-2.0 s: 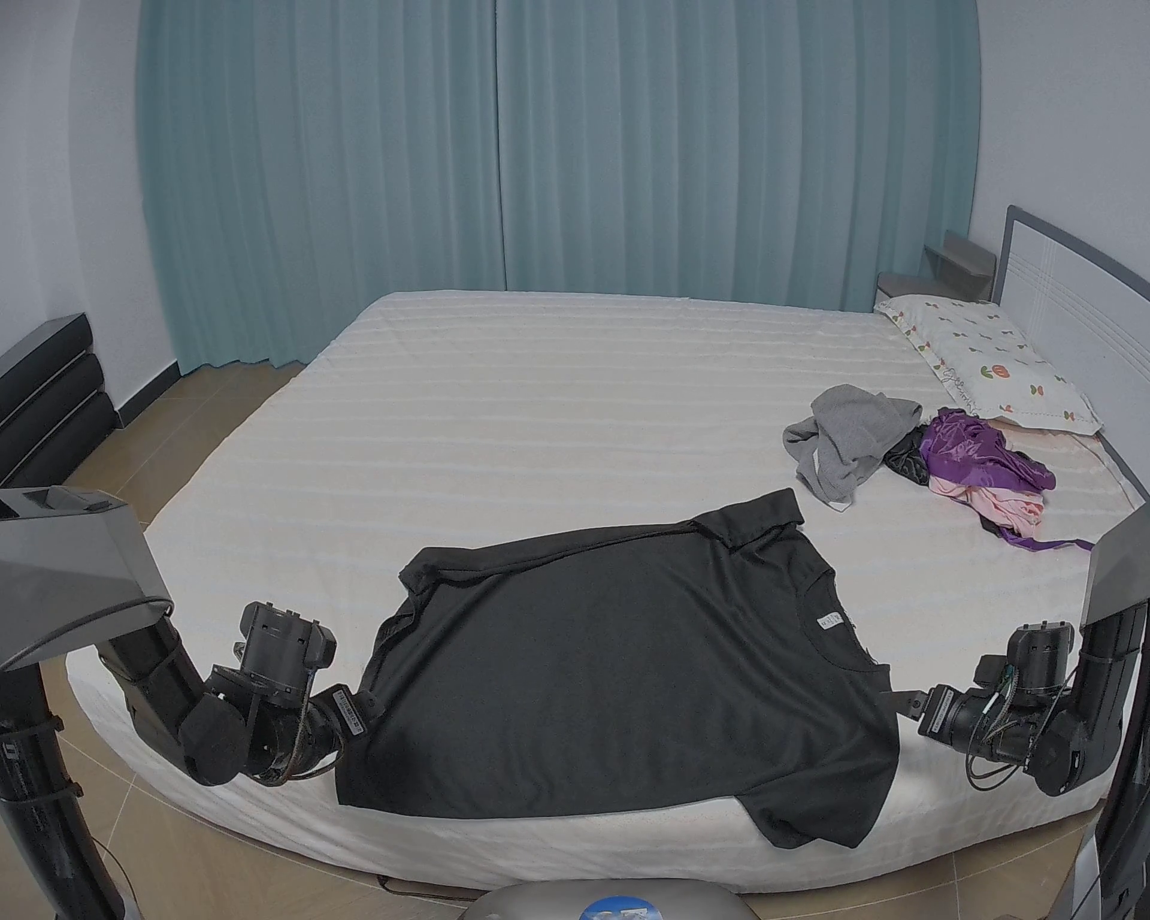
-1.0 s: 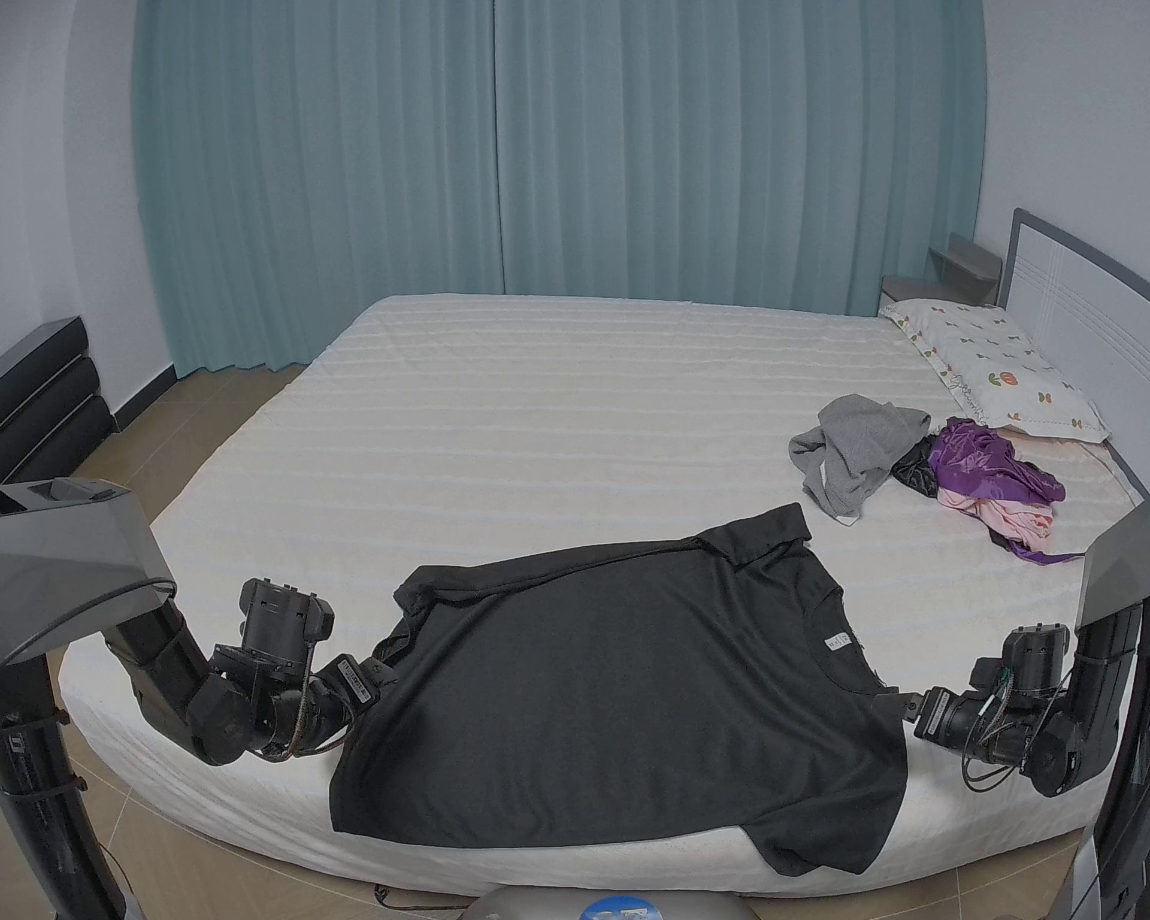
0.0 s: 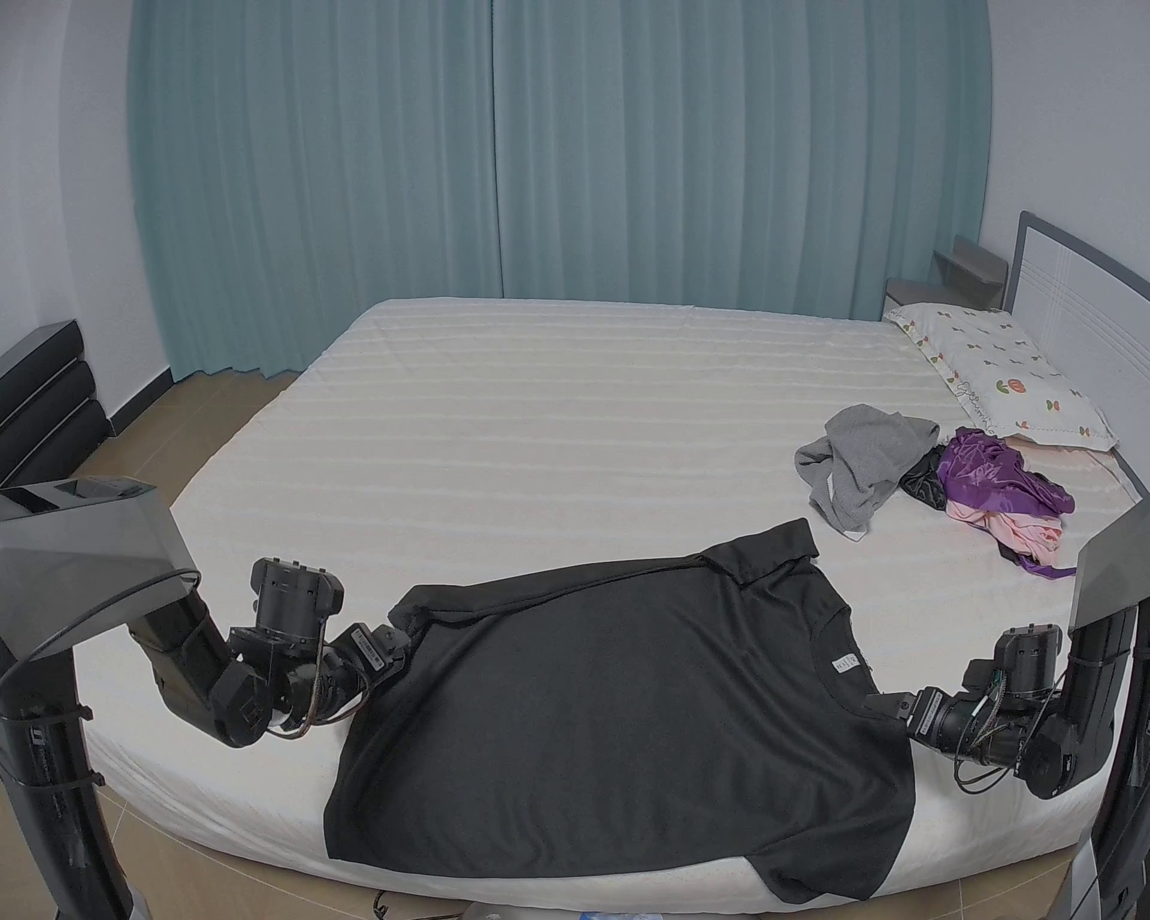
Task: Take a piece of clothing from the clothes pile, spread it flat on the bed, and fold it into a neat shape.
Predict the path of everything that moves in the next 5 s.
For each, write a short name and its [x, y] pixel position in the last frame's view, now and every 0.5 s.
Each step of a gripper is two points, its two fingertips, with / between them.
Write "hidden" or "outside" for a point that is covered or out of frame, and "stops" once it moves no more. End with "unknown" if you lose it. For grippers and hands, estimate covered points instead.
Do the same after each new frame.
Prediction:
black t-shirt: [641, 726] [639, 725] [636, 723] [633, 721] [629, 719] [627, 718] [627, 717] [624, 709] stops
robot's left gripper: [342, 689]/[403, 641] [369, 619]/[426, 577] [387, 620]/[420, 597] [387, 576]/[391, 573] [377, 557]/[381, 555] [376, 545]/[380, 542] [373, 544]/[377, 541] [362, 539]/[366, 537] [356, 543]/[360, 540] [356, 555]/[360, 552] [357, 558]/[360, 555]
robot's right gripper: [868, 702]/[914, 729] [865, 701]/[912, 728] [864, 697]/[910, 724] [857, 683]/[903, 710] [813, 610]/[862, 637] [784, 543]/[832, 572] [782, 553]/[827, 574] [808, 542]/[811, 543] [814, 521]/[817, 522] [778, 531]/[823, 561] [788, 557]/[797, 564]

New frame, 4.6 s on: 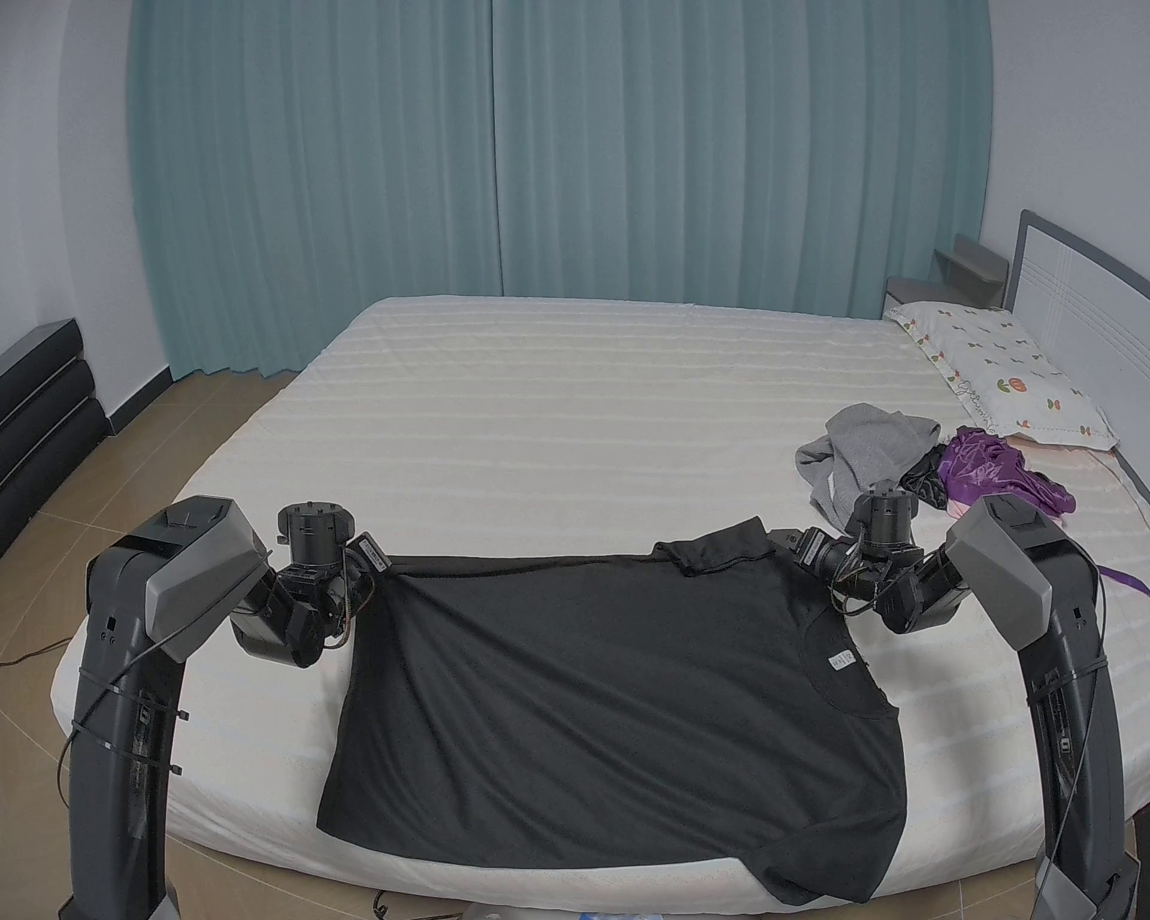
robot's left gripper: [357, 556]/[360, 554] [357, 558]/[361, 555] [359, 549]/[362, 547] [365, 554]/[369, 551] [343, 569]/[393, 531] [334, 560]/[385, 519] [351, 581]/[398, 530] [378, 592]/[428, 544] [364, 534]/[394, 475] [353, 553]/[387, 497] [367, 556]/[385, 534]
robot's right gripper: [772, 537]/[817, 567] [799, 554]/[801, 556] [837, 524]/[839, 526] [827, 536]/[830, 538] [802, 526]/[844, 559] [814, 534]/[854, 572] [831, 535]/[858, 589] [829, 538]/[856, 593] stops

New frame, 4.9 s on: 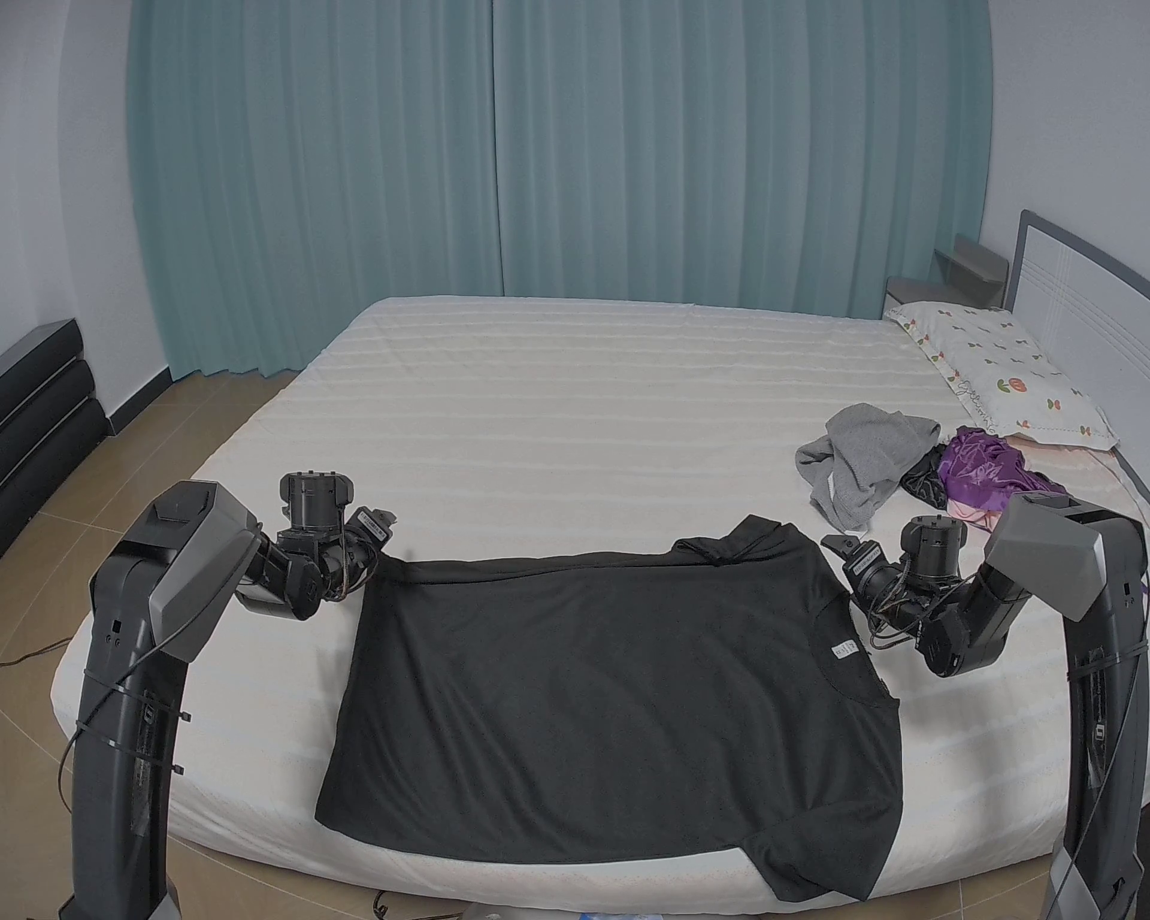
robot's left gripper: [358, 562]/[392, 521] [362, 530]/[364, 527] [360, 521]/[362, 518] [353, 556]/[388, 511] [366, 572]/[408, 526] [374, 533]/[376, 531] [368, 516]/[370, 514] [357, 509]/[360, 506] [357, 522]/[366, 512] [339, 564]/[377, 514] [313, 622]/[354, 564]

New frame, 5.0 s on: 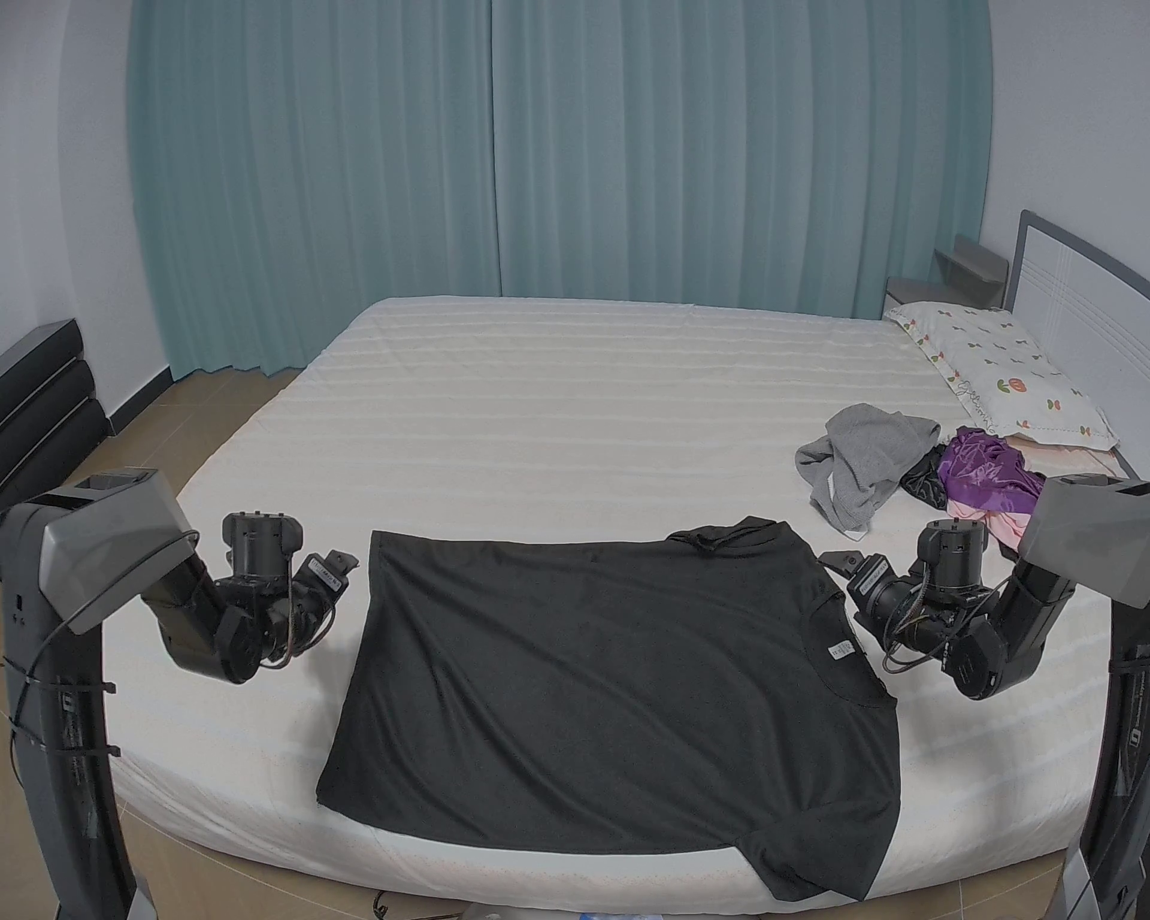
black t-shirt: [613, 695] [613, 678] [611, 650] [607, 645] [593, 650] [593, 650] [590, 650] [585, 653] [584, 654] [584, 650] [582, 644]
robot's left gripper: [313, 622]/[354, 564] [314, 694]/[353, 628] [313, 709]/[352, 645] [320, 726]/[362, 663] [310, 747]/[362, 697] [302, 741]/[358, 699] [315, 743]/[318, 740] [302, 766]/[306, 764] [298, 770]/[302, 768] [298, 761]/[302, 759] [299, 755]/[303, 753]
robot's right gripper: [822, 562]/[856, 616] [818, 625]/[858, 675] [818, 655]/[859, 703] [817, 663]/[859, 711] [816, 668]/[857, 715] [814, 669]/[856, 716] [817, 670]/[858, 716] [820, 687]/[867, 727] [815, 706]/[865, 740] [844, 683]/[847, 685] [834, 655]/[843, 662]

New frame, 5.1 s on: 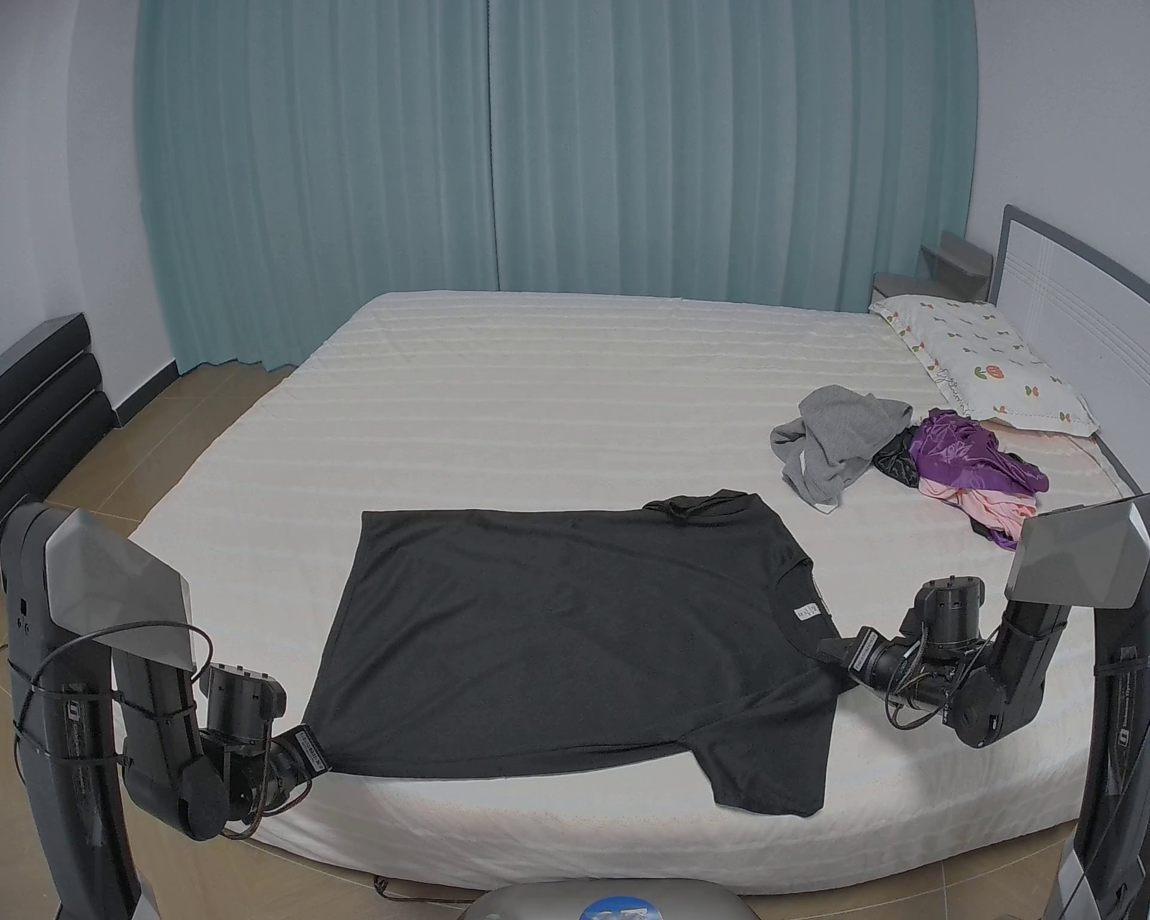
black t-shirt: [582, 643] [582, 643] [582, 643] [582, 643] [582, 643] [584, 643] [588, 648] [592, 652] [593, 662] [594, 674] [593, 690]
robot's left gripper: [299, 755]/[303, 753] [299, 755]/[303, 753] [299, 755]/[303, 753] [299, 754]/[303, 753] [299, 754]/[303, 753] [296, 752]/[300, 750] [287, 748]/[291, 746] [286, 748]/[290, 746] [285, 748]/[289, 747] [279, 778]/[284, 777] [270, 813]/[275, 813]
robot's right gripper: [825, 647]/[852, 667] [817, 661]/[866, 685] [790, 710]/[842, 725] [781, 712]/[834, 727] [814, 720]/[817, 721] [838, 721]/[841, 722] [855, 750]/[857, 751] [870, 766]/[872, 766] [872, 802]/[875, 802] [878, 808]/[881, 808] [887, 823]/[890, 822]

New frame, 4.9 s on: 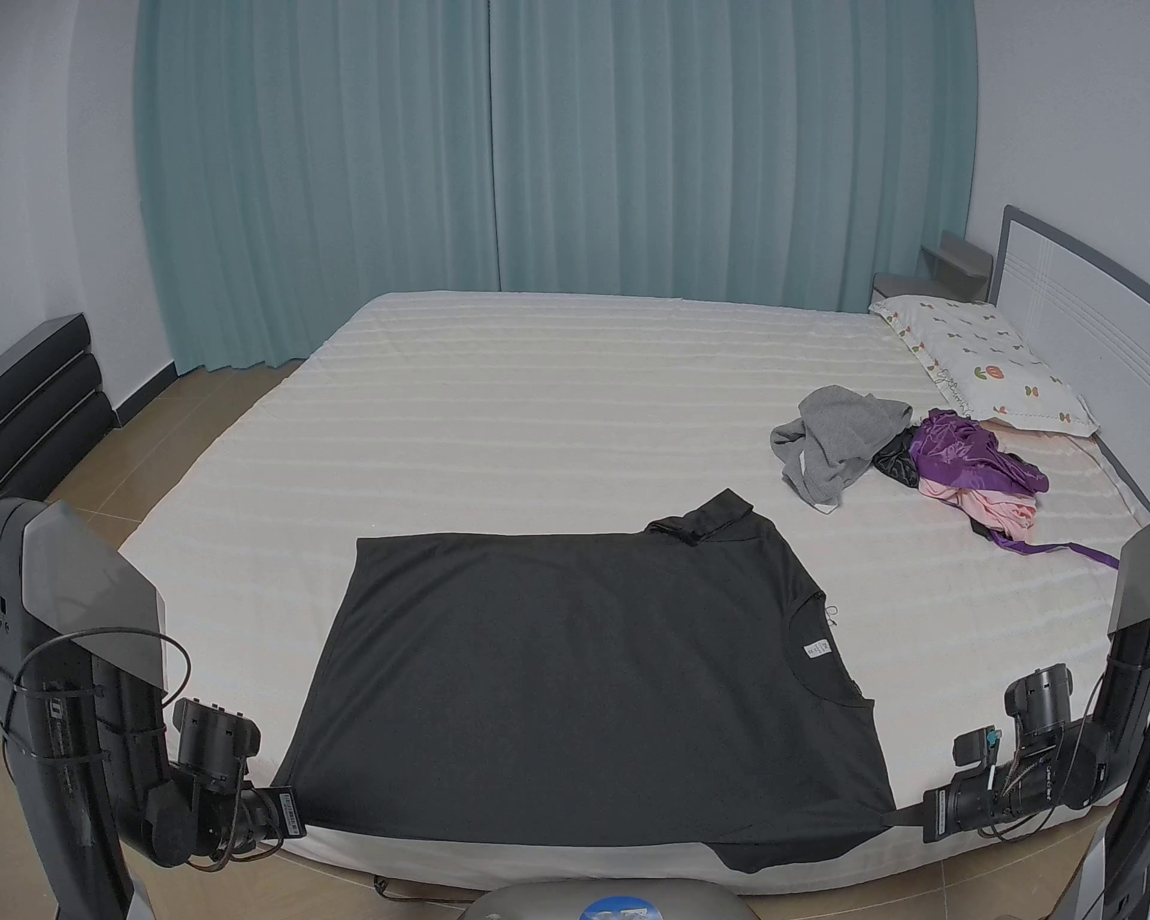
black t-shirt: [593, 688] [591, 699] [592, 701] [592, 689] [589, 672] stops
robot's left gripper: [272, 809]/[277, 809] [266, 820]/[271, 820] [261, 833]/[266, 834] [258, 783]/[262, 783] [256, 711]/[261, 710] [257, 714]/[261, 712] [256, 724]/[261, 723] [261, 713]/[265, 712] [273, 697]/[278, 696] [290, 691]/[294, 689] [306, 687]/[310, 685]
robot's right gripper: [885, 819]/[888, 819] [892, 826]/[895, 825] [896, 829]/[899, 828] [897, 782]/[900, 781] [878, 732]/[880, 732] [877, 710]/[880, 710] [888, 721]/[891, 721] [875, 706]/[878, 706] [865, 673]/[868, 674] [851, 665]/[855, 666] [831, 668]/[834, 668]

